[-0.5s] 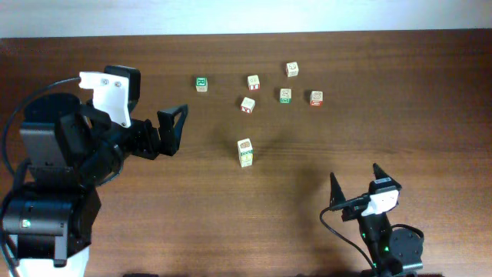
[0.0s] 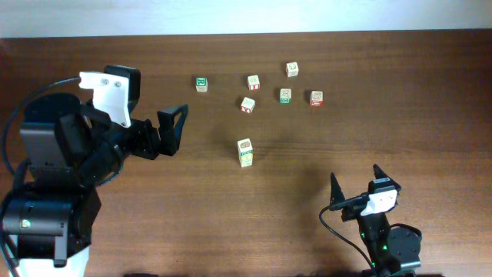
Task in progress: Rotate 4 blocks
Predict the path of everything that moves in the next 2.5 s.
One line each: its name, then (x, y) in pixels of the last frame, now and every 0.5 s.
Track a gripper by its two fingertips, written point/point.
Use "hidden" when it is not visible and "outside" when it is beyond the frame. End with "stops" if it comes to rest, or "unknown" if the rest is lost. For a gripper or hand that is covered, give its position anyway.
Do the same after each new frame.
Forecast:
robot's left gripper: (139, 98)/(185, 107) (139, 99)/(185, 108) (120, 112)/(170, 125) (129, 161)/(173, 170) (131, 170)/(173, 178) (132, 171)/(174, 179)

